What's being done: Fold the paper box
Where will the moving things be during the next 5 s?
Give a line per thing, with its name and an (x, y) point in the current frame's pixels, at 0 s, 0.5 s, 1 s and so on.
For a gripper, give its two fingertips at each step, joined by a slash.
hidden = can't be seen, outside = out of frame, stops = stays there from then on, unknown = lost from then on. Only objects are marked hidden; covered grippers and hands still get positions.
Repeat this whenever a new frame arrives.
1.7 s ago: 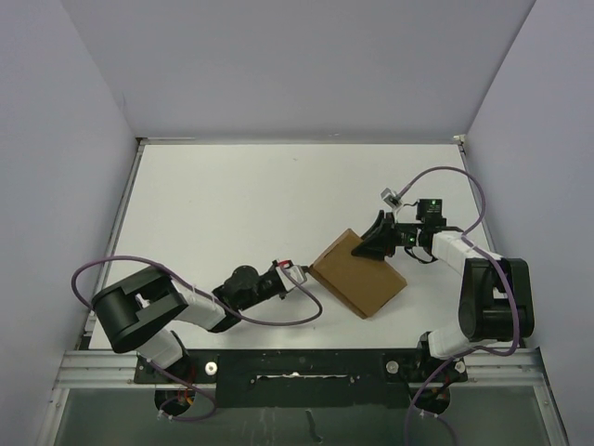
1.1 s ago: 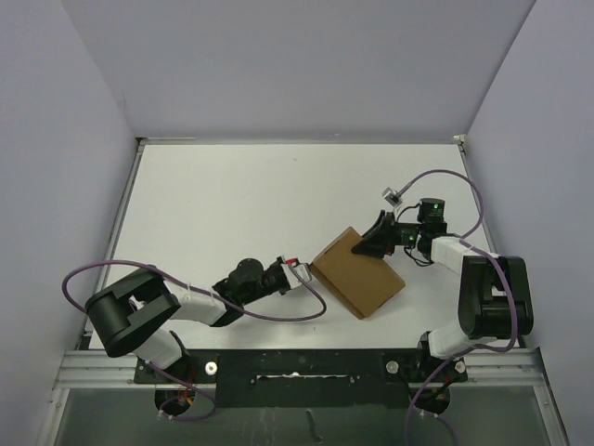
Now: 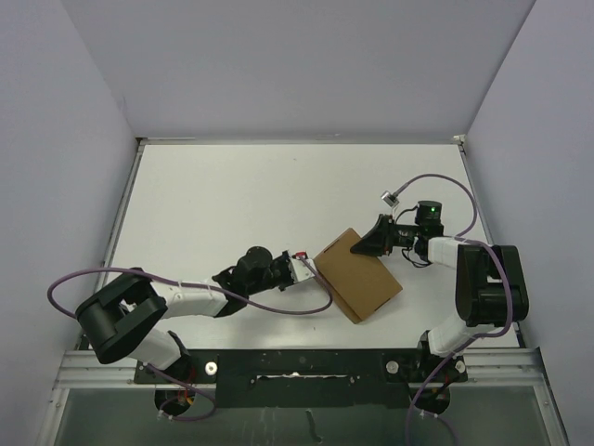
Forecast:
robot's left gripper: (307, 264)/(308, 265) (307, 264)/(308, 266) (306, 264)/(307, 266) (303, 259)/(304, 260) (299, 249)/(302, 255) (292, 252)/(297, 259) (292, 261)/(296, 268) (294, 260)/(296, 265) (297, 265)/(298, 267) (299, 263)/(300, 265) (297, 260)/(300, 263)

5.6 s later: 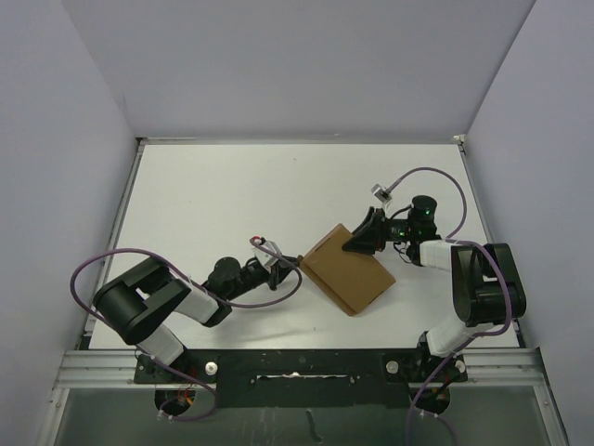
robot's left gripper: (297, 259)/(299, 261) (299, 260)/(300, 262) (300, 264)/(301, 265) (300, 265)/(301, 266) (300, 265)/(301, 266) (300, 264)/(301, 265) (300, 260)/(301, 262) (282, 248)/(287, 254) (276, 245)/(281, 249) (276, 245)/(281, 249) (281, 246)/(287, 250)

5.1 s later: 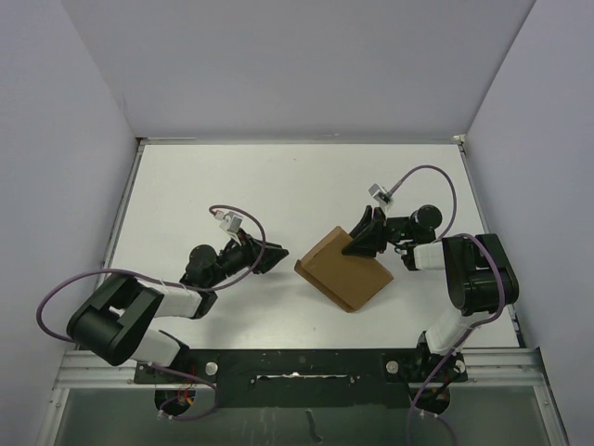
robot's left gripper: (282, 246)/(287, 250) (286, 262)/(292, 271) (289, 261)/(293, 268) (293, 259)/(296, 265) (297, 261)/(298, 263) (297, 262)/(298, 263) (298, 263)/(298, 265) (297, 266)/(298, 267) (296, 265)/(298, 269) (293, 257)/(299, 265) (296, 255)/(301, 262)

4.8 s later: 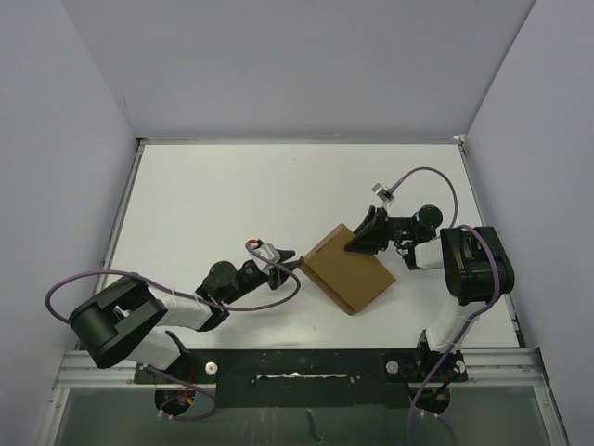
robot's left gripper: (296, 253)/(301, 260) (298, 256)/(302, 261) (301, 258)/(302, 259) (301, 261)/(302, 262) (301, 262)/(302, 263) (302, 264)/(303, 266) stops

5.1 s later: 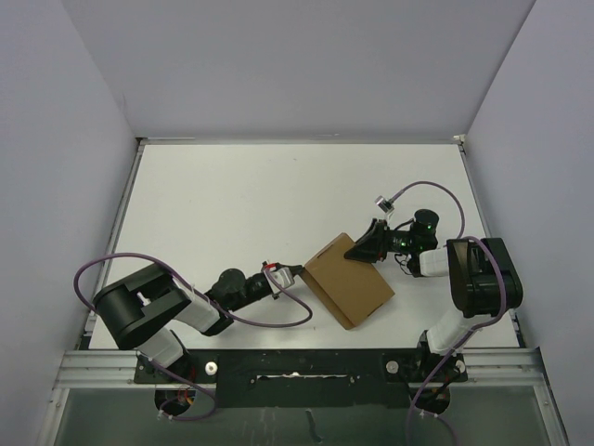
brown cardboard box: (347, 281) (347, 281) (348, 282) (348, 282) (348, 280) (347, 268) (341, 263) (334, 260) (346, 257) (361, 251) (363, 244)
robot's left gripper: (302, 266)/(303, 268) (303, 267)/(303, 269) (305, 268)/(305, 270) (304, 268)/(304, 270) (302, 262)/(306, 270) (278, 257)/(284, 263) (267, 260)/(274, 265) (261, 261)/(268, 266) (253, 260)/(274, 269) (258, 257)/(279, 262) (299, 250)/(319, 258)
robot's right gripper: (345, 253)/(345, 251) (345, 253)/(345, 251) (344, 254)/(345, 251) (343, 255)/(344, 252) (344, 253)/(345, 251) (339, 247)/(341, 243) (320, 249)/(322, 242) (310, 254)/(311, 245) (318, 250)/(320, 241) (351, 228)/(353, 223) (354, 215)/(355, 213)

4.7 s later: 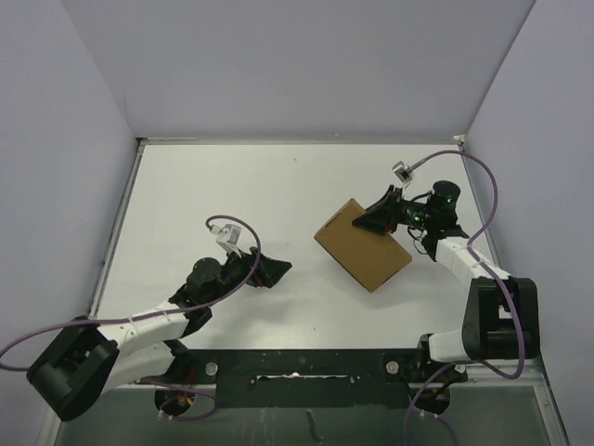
brown cardboard box: (363, 245) (364, 243) (364, 242) (361, 245) (329, 248) (260, 225) (261, 243) (281, 261) (283, 261) (286, 256) (295, 251)
robot's left gripper: (271, 258)/(291, 263) (314, 245)/(333, 254) (333, 241)/(348, 245) (337, 242)/(343, 244) (307, 248)/(313, 249) (236, 207)/(247, 208) (256, 223)/(265, 230) (296, 238)/(320, 263) (248, 244)/(272, 245) (217, 208)/(234, 208) (233, 285)/(235, 284)
robot's right gripper: (353, 220)/(354, 217) (356, 214)/(356, 212) (356, 215)/(356, 213) (355, 218)/(356, 217) (363, 220)/(368, 217) (368, 222)/(377, 217) (370, 222)/(380, 218) (372, 221)/(384, 216) (383, 231)/(400, 208) (399, 196)/(422, 167) (373, 230)/(376, 224)

